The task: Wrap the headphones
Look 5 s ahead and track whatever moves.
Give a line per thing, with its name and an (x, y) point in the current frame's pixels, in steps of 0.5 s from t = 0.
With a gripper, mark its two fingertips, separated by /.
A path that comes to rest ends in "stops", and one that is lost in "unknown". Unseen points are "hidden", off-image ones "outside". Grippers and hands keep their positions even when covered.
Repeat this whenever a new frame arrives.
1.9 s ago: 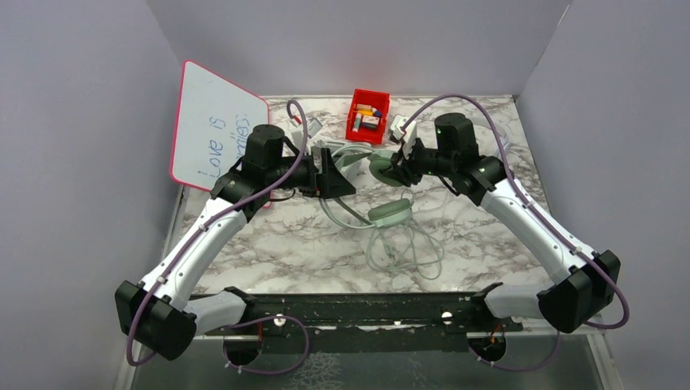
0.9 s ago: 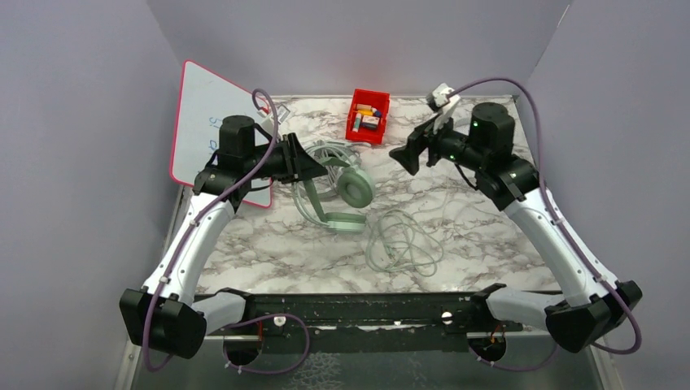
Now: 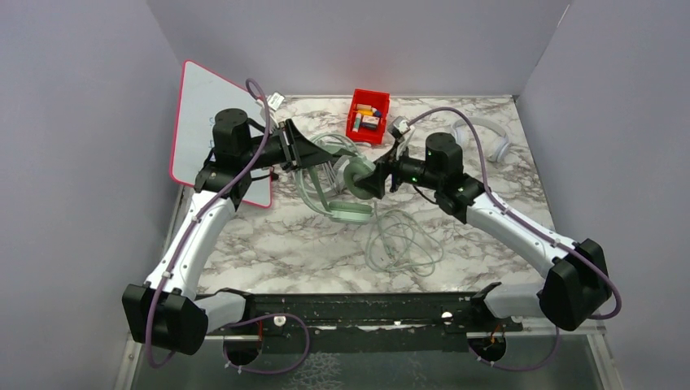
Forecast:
mint green wired headphones: (339, 183) (348, 184) (358, 185) (359, 181) (359, 181) (361, 181) (299, 177) (307, 173) (317, 170) (321, 171) (339, 175)
robot's left gripper: (329, 157)/(332, 156) (330, 163)/(336, 158) (318, 165)/(324, 163) (323, 170)/(325, 168) (328, 170)/(331, 168) (329, 166)/(330, 166) (321, 158)/(321, 157) (323, 145)/(323, 145) (331, 143)/(331, 143) (333, 146)/(333, 146) (329, 153)/(333, 150)
robot's right gripper: (356, 180)/(369, 166) (369, 170)/(376, 163) (379, 172)/(386, 165) (378, 169)/(385, 162) (378, 170)/(385, 163) (380, 171)/(387, 164) (388, 158)/(411, 142) (393, 171)/(408, 156) (338, 191)/(353, 172) (324, 170)/(337, 158) (355, 166)/(364, 160)

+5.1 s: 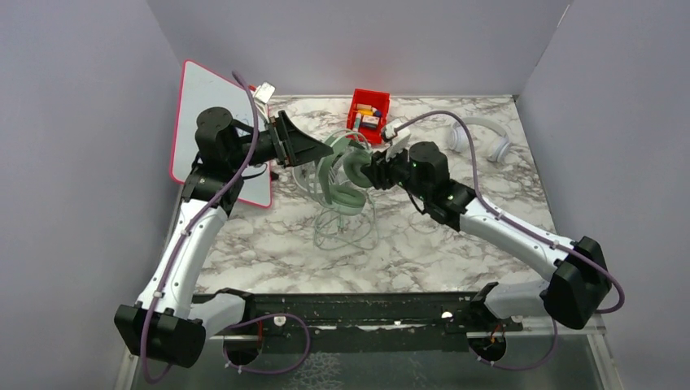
mint green wired headphones: (344, 176) (365, 190) (371, 192) (374, 190) (373, 190) (371, 188) (354, 185) (350, 154) (354, 109) (358, 80) (365, 64)
robot's left gripper: (325, 150)/(332, 148) (318, 163)/(340, 163) (327, 174)/(340, 175) (312, 175)/(336, 178) (317, 176)/(331, 178) (321, 180)/(326, 181) (314, 177)/(314, 177) (305, 162)/(305, 162) (308, 114)/(308, 114) (308, 83)/(308, 83) (312, 72)/(312, 72)
robot's right gripper: (362, 168)/(371, 161) (391, 182)/(400, 174) (395, 178)/(404, 169) (396, 179)/(405, 170) (396, 180)/(405, 172) (393, 176)/(403, 168) (382, 181)/(405, 161) (428, 130)/(458, 121) (400, 181)/(414, 170) (389, 216)/(393, 195) (359, 206)/(362, 181)

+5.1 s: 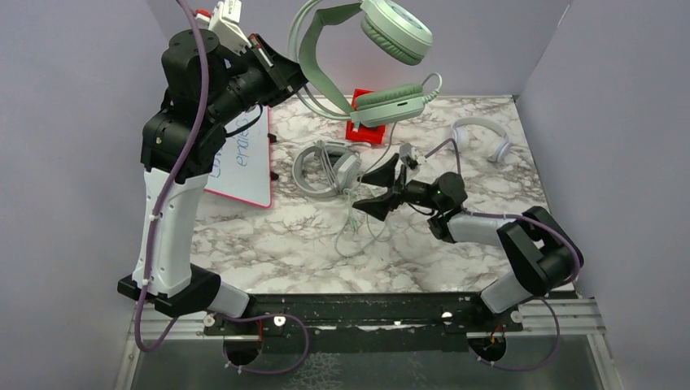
mint green wired headphones: (367, 60) (378, 83) (396, 151) (372, 161) (352, 166) (353, 168) (364, 190) (373, 189) (380, 180) (374, 152) (364, 126)
robot's left gripper: (313, 70)/(313, 70) (320, 68)/(320, 68) (356, 130)/(356, 130) (316, 142)/(316, 142) (306, 156)/(306, 156) (308, 158)/(308, 158) (328, 172)/(328, 172) (338, 164)/(338, 164) (345, 152)/(345, 152) (358, 128)/(358, 128) (321, 123)/(321, 123)
robot's right gripper: (353, 203)/(356, 178) (350, 178)/(353, 173) (404, 121)/(404, 120) (446, 121)/(447, 120) (442, 124)/(443, 123) (440, 128)/(441, 127) (429, 98)/(429, 97) (426, 92)/(427, 91) (416, 123)/(416, 122) (393, 129)/(393, 129) (424, 137)/(424, 137)

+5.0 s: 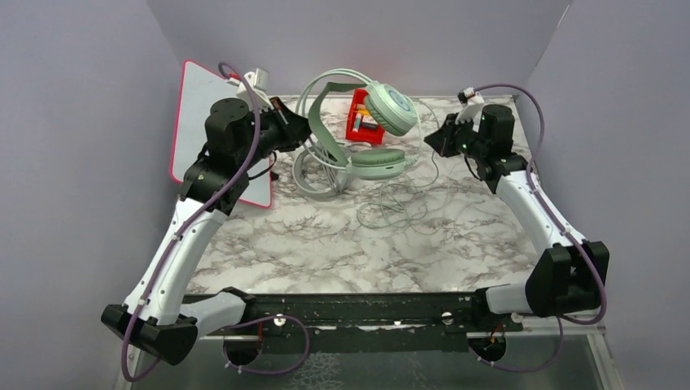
mint green wired headphones: (363, 124) (367, 124) (371, 124) (374, 163) (377, 189) (367, 184) (354, 165) (354, 126) (372, 90) (391, 66) (396, 72)
robot's left gripper: (318, 123)/(318, 123) (308, 115)/(308, 115) (334, 113)/(334, 113) (339, 153)/(339, 153) (351, 180)/(351, 180) (322, 180)/(322, 180) (299, 165)/(299, 165) (301, 129)/(301, 129) (318, 85)/(318, 85) (344, 79)/(344, 79) (349, 88)/(349, 88)
robot's right gripper: (425, 139)/(426, 139) (426, 177)/(427, 177) (396, 173)/(397, 173) (388, 124)/(389, 124) (391, 92)/(392, 91) (406, 76)/(407, 75) (414, 70)/(415, 70) (386, 117)/(386, 117) (359, 160)/(359, 160) (368, 165)/(369, 165) (372, 161)/(372, 160)

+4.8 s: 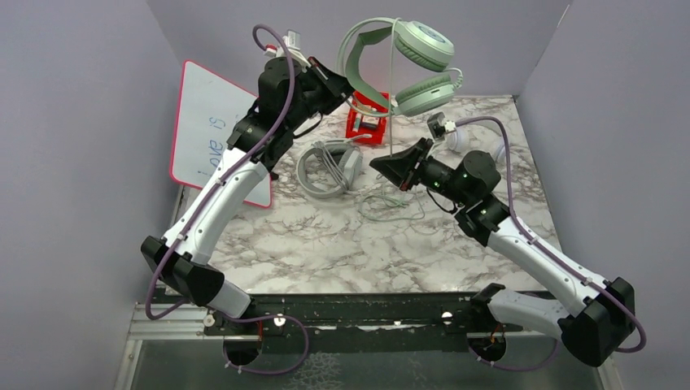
mint green wired headphones: (402, 67) (389, 78) (387, 82) (381, 84) (369, 61) (371, 91) (367, 129) (363, 168) (368, 171) (372, 180) (375, 190)
robot's left gripper: (356, 81)/(356, 81) (344, 90)/(344, 90) (352, 93)/(352, 93) (344, 86)/(344, 86) (320, 70)/(320, 70) (338, 106)/(338, 106) (333, 154)/(333, 154) (325, 155)/(325, 155) (331, 147)/(331, 147) (333, 148)/(333, 148) (336, 153)/(336, 153)
robot's right gripper: (371, 161)/(372, 161) (364, 159)/(366, 157) (363, 159)/(365, 155) (371, 173)/(371, 173) (379, 228)/(379, 227) (391, 175)/(392, 174) (403, 131)/(404, 130) (412, 141)/(415, 140) (408, 127)/(410, 126) (401, 122)/(406, 120) (398, 127)/(402, 126)

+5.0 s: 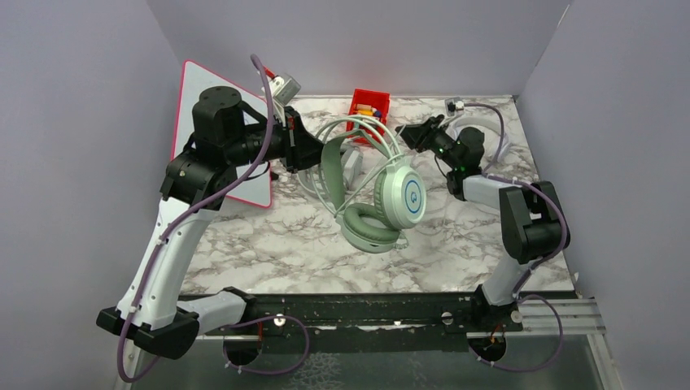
mint green wired headphones: (375, 190) (367, 195) (353, 187) (349, 177) (360, 157) (380, 113) (397, 73) (406, 55) (404, 54) (393, 48) (380, 39)
robot's left gripper: (336, 153)/(336, 153) (333, 161)/(333, 161) (313, 166)/(313, 166) (314, 163)/(314, 163) (313, 145)/(313, 145) (322, 96)/(322, 96) (352, 81)/(352, 81) (360, 59)/(360, 59) (355, 58)/(355, 58) (332, 49)/(332, 49) (312, 33)/(312, 33)
robot's right gripper: (398, 127)/(402, 126) (422, 113)/(422, 113) (428, 96)/(429, 96) (419, 97)/(420, 97) (406, 106)/(406, 106) (397, 140)/(397, 140) (390, 156)/(393, 155) (408, 160)/(422, 156) (398, 183)/(403, 170) (409, 166)/(410, 167) (430, 183)/(433, 184)

